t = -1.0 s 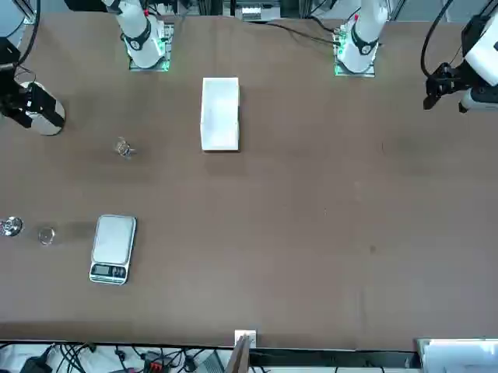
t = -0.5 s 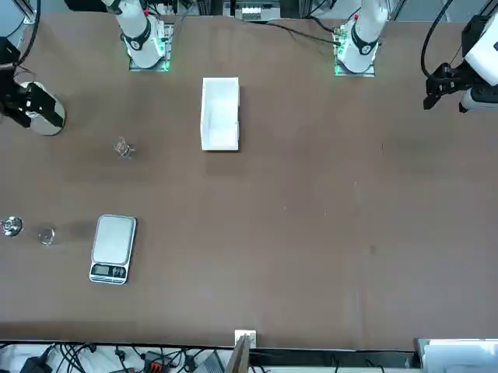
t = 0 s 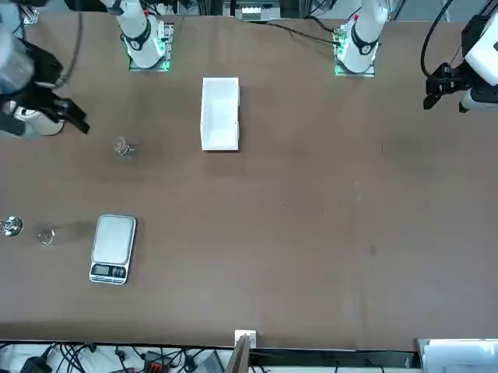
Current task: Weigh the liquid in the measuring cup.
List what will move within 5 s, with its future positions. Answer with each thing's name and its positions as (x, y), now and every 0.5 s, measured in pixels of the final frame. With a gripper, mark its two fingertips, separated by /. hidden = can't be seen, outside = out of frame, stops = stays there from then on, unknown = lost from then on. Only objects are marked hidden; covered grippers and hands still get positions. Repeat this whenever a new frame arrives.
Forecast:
left gripper: (87, 131)/(57, 121) (121, 145)/(100, 132) (126, 154)/(113, 135) (131, 162)/(126, 138) (131, 165)/(132, 139) (127, 162)/(133, 138) (123, 160)/(132, 138) (118, 160)/(128, 137) (116, 159)/(125, 137) (115, 158)/(123, 139) (114, 158)/(121, 141)

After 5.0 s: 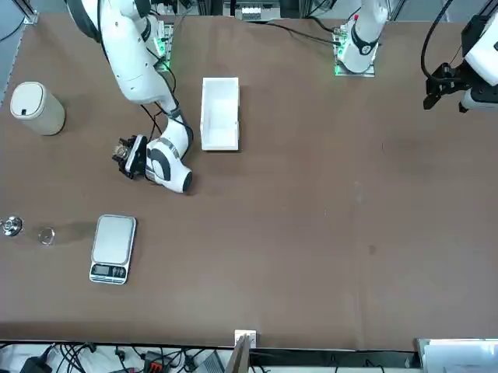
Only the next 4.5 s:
small clear glass measuring cup: (121, 151) (114, 173) (107, 195) (105, 214) (107, 232) (110, 241) stops
left gripper: (114, 158)/(121, 141) (108, 182)/(112, 163) (102, 206)/(103, 185) (101, 227)/(99, 205) (104, 244)/(99, 223) (106, 253)/(100, 232) (111, 254)/(104, 227) (135, 233)/(125, 207) (120, 220)/(104, 200) (97, 190)/(77, 177)

